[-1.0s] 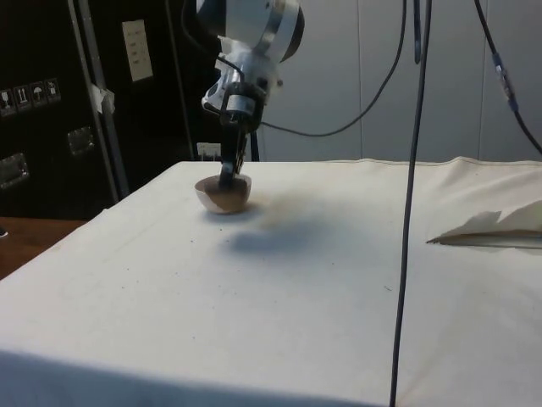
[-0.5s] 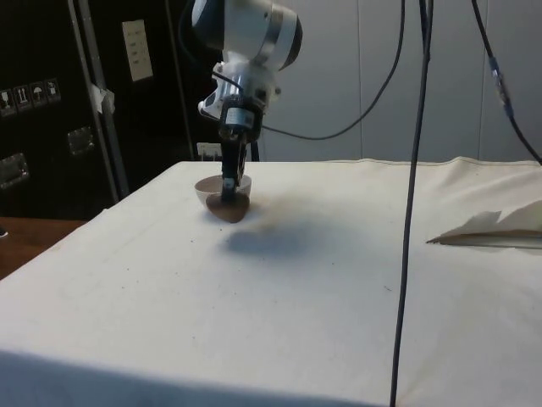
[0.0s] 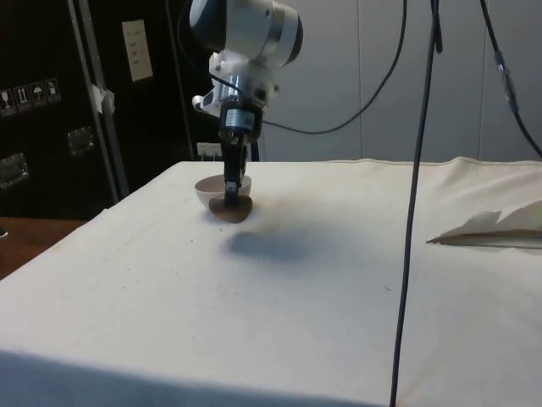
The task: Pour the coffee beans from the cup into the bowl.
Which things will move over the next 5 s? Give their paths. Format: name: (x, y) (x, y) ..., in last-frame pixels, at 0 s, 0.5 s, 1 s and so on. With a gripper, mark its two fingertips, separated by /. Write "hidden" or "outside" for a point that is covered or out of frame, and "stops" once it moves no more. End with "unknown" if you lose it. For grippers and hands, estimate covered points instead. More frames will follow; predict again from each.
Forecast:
small brown cup: (230, 208) (231, 209) (233, 210) (234, 212) (236, 215) (238, 217) (240, 220) (240, 221) (240, 223) (240, 225) (239, 228)
robot gripper: (230, 206)/(232, 198) (232, 209)/(232, 201) (234, 212)/(233, 204) (235, 216)/(234, 208) (237, 220)/(235, 211) (239, 224)/(237, 213) (241, 227)/(239, 216) (243, 229)/(240, 218) (244, 231)/(239, 220) (244, 233)/(238, 221) (244, 237)/(238, 225)

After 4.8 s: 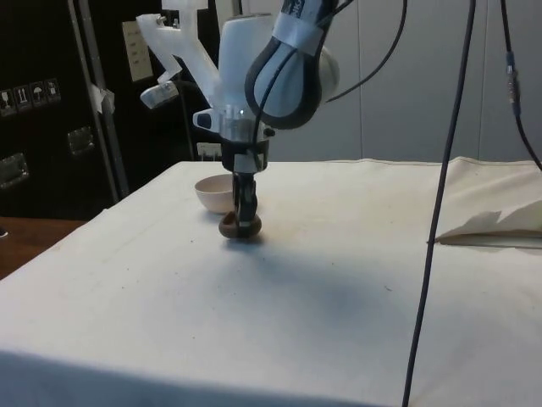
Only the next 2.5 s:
robot gripper: (244, 235)/(238, 223) (245, 241)/(237, 228) (246, 242)/(235, 225) (243, 234)/(233, 217) (239, 226)/(231, 210) (235, 220)/(229, 203)

